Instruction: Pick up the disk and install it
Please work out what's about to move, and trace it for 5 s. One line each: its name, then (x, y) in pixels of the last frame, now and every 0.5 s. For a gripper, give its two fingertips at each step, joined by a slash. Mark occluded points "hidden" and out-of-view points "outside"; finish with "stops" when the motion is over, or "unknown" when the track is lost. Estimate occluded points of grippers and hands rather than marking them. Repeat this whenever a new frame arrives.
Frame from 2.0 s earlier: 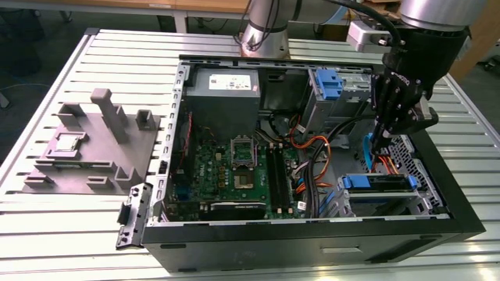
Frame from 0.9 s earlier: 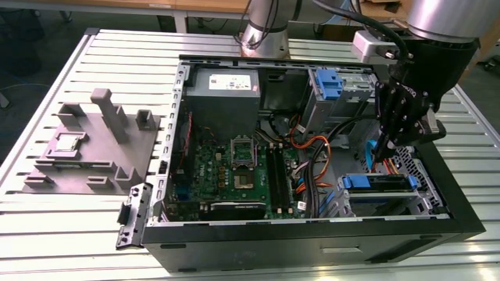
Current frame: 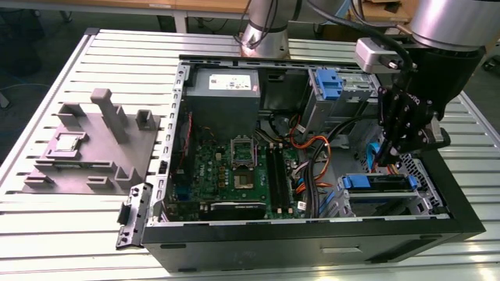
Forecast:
gripper: (385, 159)/(387, 162) (384, 158)/(386, 161) (385, 160)/(387, 163) (386, 164)/(387, 167) (386, 167)/(388, 170) (385, 165)/(387, 168) (385, 165)/(387, 168) (385, 165)/(387, 168) (385, 166)/(387, 169) stops

